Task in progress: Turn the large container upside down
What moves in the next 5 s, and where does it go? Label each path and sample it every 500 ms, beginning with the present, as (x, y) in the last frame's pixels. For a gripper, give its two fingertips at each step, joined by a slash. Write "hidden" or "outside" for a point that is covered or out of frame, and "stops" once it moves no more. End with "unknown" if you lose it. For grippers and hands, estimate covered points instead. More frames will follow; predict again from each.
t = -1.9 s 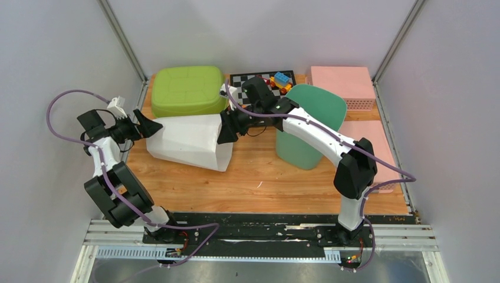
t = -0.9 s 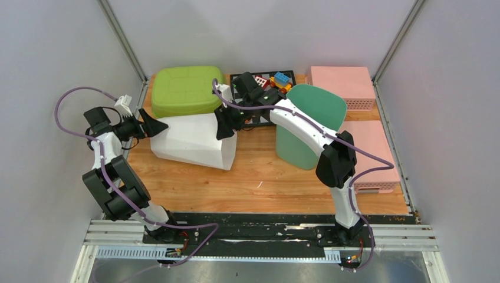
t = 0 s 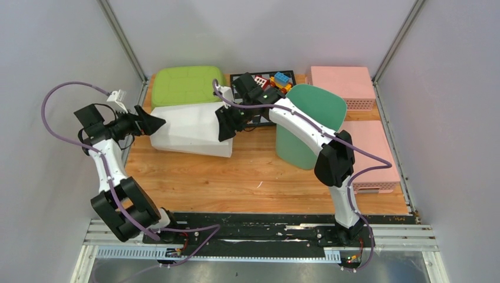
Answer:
white faceted bin: (193, 129) (187, 131) (181, 134) (176, 137) (173, 144) (173, 145) (174, 144) (175, 142) (177, 139) (182, 137) (182, 136)
robot's left gripper: (152, 119)/(165, 120) (145, 109)/(163, 112) (145, 109)/(166, 115) (146, 112)/(169, 120) (149, 119)/(173, 129) (151, 120)/(174, 131) (158, 122)/(180, 134) (162, 121)/(183, 135) (166, 122)/(185, 135) (167, 124)/(187, 136) (147, 111)/(174, 122)
robot's right gripper: (219, 140)/(225, 135) (218, 144)/(225, 140) (214, 152)/(220, 150) (210, 156)/(215, 155) (205, 167)/(210, 166) (206, 170)/(211, 168) (211, 167)/(217, 164) (209, 163)/(215, 160) (209, 163)/(216, 159) (210, 155)/(217, 149) (204, 147)/(209, 138)

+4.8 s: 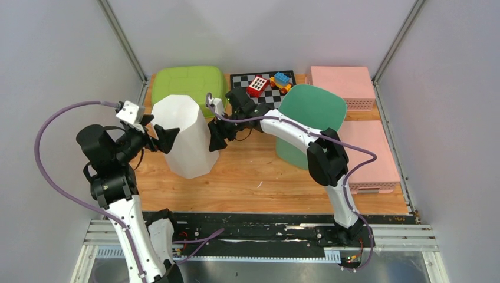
white faceted bin: (186, 136) (174, 135) (174, 135) (173, 135) (167, 131) (157, 126) (151, 123) stops
robot's left gripper: (155, 115)/(179, 127) (146, 109)/(172, 119) (155, 114)/(179, 129) (154, 115)/(178, 128) (149, 113)/(174, 125) (138, 109)/(165, 117) (132, 108)/(159, 111) (128, 108)/(156, 109) (131, 102)/(161, 106) (170, 116)/(191, 136) (192, 141)/(202, 167)
robot's right gripper: (210, 150)/(216, 142) (192, 154)/(197, 144) (223, 147)/(226, 135) (244, 153)/(245, 139) (250, 150)/(251, 136) (250, 151)/(251, 138) (250, 153)/(251, 140) (250, 154)/(251, 140) (262, 150)/(263, 126) (296, 152)/(304, 124) (295, 146)/(304, 124)

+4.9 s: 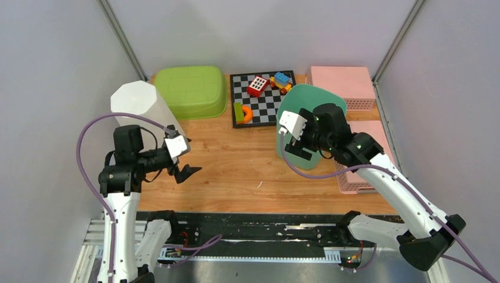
large teal bin: (310, 126) (310, 126) (310, 126) (310, 126) (310, 126) (310, 126) (310, 126) (310, 126) (310, 126) (306, 129) (285, 142)
robot's left gripper: (192, 141)/(202, 166) (191, 127)/(205, 148) (211, 111)/(225, 128) (225, 110)/(237, 127) (226, 111)/(238, 128) (220, 109)/(231, 125) (219, 107)/(231, 122) (216, 99)/(232, 116) (205, 119)/(220, 141) (203, 138)/(214, 163) (202, 144)/(212, 168)
robot's right gripper: (295, 146)/(304, 124) (294, 144)/(303, 123) (293, 145)/(302, 124) (294, 144)/(304, 123) (296, 143)/(306, 121) (296, 143)/(306, 121) (295, 144)/(305, 122) (294, 144)/(301, 128) (296, 138)/(299, 133) (295, 140)/(295, 140) (280, 140)/(280, 140)

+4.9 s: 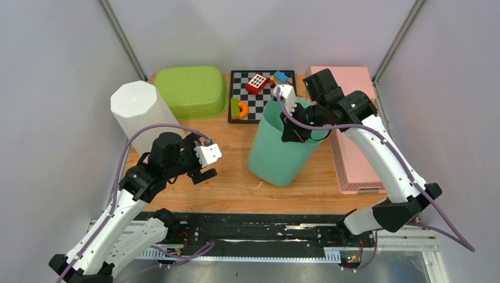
large teal bin: (287, 141) (270, 147) (276, 141) (276, 145) (274, 152) (271, 160) (272, 158) stops
robot's left gripper: (202, 143)/(213, 168) (202, 144)/(212, 168) (203, 145)/(213, 169) (204, 145)/(214, 169) (206, 144)/(216, 167) (215, 146)/(222, 170) (225, 148)/(232, 171) (229, 144)/(236, 167) (233, 139)/(241, 162) (228, 139)/(235, 163) (227, 142)/(232, 166)
robot's right gripper: (283, 139)/(283, 139) (269, 131)/(269, 131) (280, 120)/(280, 120) (289, 124)/(289, 124) (288, 136)/(290, 136) (291, 139)/(297, 135) (296, 143)/(304, 137) (296, 146)/(304, 140) (295, 146)/(302, 140) (298, 136)/(308, 130) (296, 135)/(307, 130)

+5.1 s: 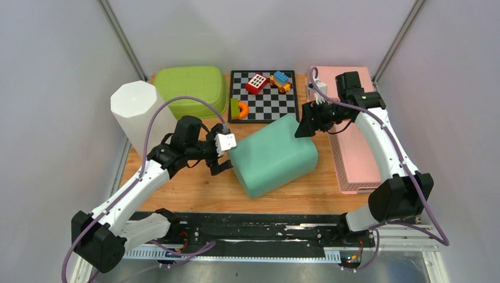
large teal bin: (273, 156) (275, 156) (277, 156) (275, 155) (273, 154) (268, 152) (260, 148) stops
robot's left gripper: (228, 141)/(233, 166) (231, 141)/(238, 164) (233, 142)/(241, 164) (234, 138)/(243, 159) (234, 129)/(244, 151) (231, 122)/(243, 144) (227, 107)/(242, 129) stops
robot's right gripper: (295, 135)/(307, 131) (292, 137)/(303, 132) (293, 137)/(304, 131) (293, 137)/(305, 131) (293, 138)/(305, 132) (293, 142)/(304, 136) (291, 148)/(301, 144) (290, 151)/(300, 148) stops

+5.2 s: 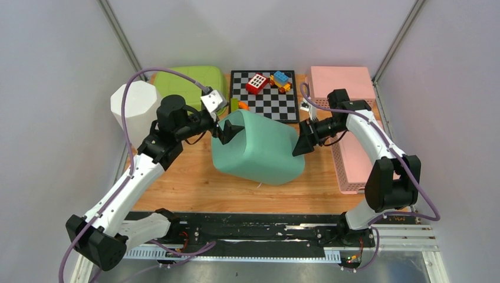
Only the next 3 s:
robot's left gripper: (231, 105)/(245, 127) (235, 101)/(249, 123) (245, 113)/(256, 133) (243, 111)/(256, 131) (222, 100)/(239, 122) (199, 125)/(215, 150) (180, 150)/(197, 176)
robot's right gripper: (292, 154)/(299, 148) (293, 155)/(300, 149) (291, 152)/(295, 146) (291, 152)/(295, 145) (295, 144)/(301, 134) (310, 159)/(320, 134) (320, 207)/(325, 174)

